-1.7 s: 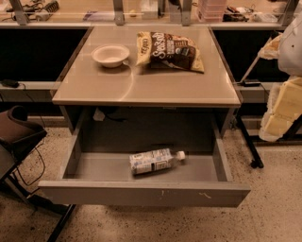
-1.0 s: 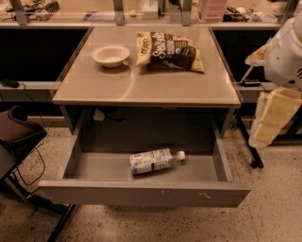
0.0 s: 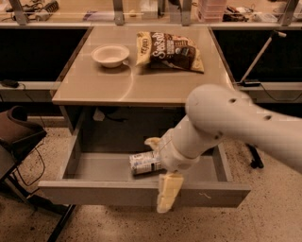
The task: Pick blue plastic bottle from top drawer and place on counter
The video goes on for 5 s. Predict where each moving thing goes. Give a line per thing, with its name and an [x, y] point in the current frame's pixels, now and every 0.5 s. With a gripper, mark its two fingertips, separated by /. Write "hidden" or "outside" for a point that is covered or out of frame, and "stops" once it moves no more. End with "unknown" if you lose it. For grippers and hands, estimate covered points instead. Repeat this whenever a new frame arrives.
clear plastic bottle with blue label: [155, 161] [155, 161] [155, 161] [155, 161] [155, 161] [155, 156] [155, 153] stops
grey drawer: [146, 158] [146, 158] [146, 158] [146, 158] [146, 158] [146, 154] [146, 152] stops
robot gripper with yellow fingers: [162, 210]/[146, 142] [148, 206]/[139, 141] [145, 194]/[138, 132] [146, 178]/[141, 119] [148, 184]/[148, 125] [147, 184]/[152, 127] [145, 182]/[151, 126] [140, 178]/[144, 120] [138, 176]/[141, 118] [135, 175]/[142, 120] [136, 171]/[145, 121]

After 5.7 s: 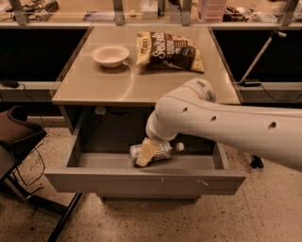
clear plastic bottle with blue label: [155, 152] [156, 151] [157, 147] [157, 147] [158, 145] [167, 143] [174, 139] [175, 124] [158, 89] [153, 82] [159, 75]
robot gripper with yellow fingers: [141, 164]/[150, 124] [144, 165]/[155, 131] [143, 159]/[156, 135] [144, 158]/[156, 135] [149, 152]/[157, 137] [158, 152]/[166, 136] [166, 150]/[175, 131] [167, 135]/[176, 116] [151, 98]/[160, 80] [147, 92]/[155, 74] [152, 84]/[160, 66]

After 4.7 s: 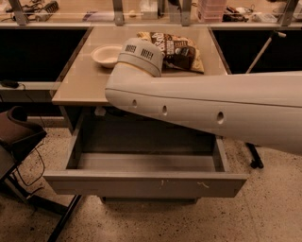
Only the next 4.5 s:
clear plastic bottle with blue label: [152, 80] [163, 73] [175, 65] [182, 52] [179, 68] [177, 81] stops
robot gripper with yellow fingers: [146, 89]/[154, 72] [155, 82]/[163, 63] [165, 74]/[173, 55] [172, 62]/[179, 42] [168, 77]/[176, 58] [166, 90]/[175, 71] [167, 90]/[176, 71] [165, 93]/[175, 68] [159, 103]/[175, 60] [161, 97]/[176, 54]

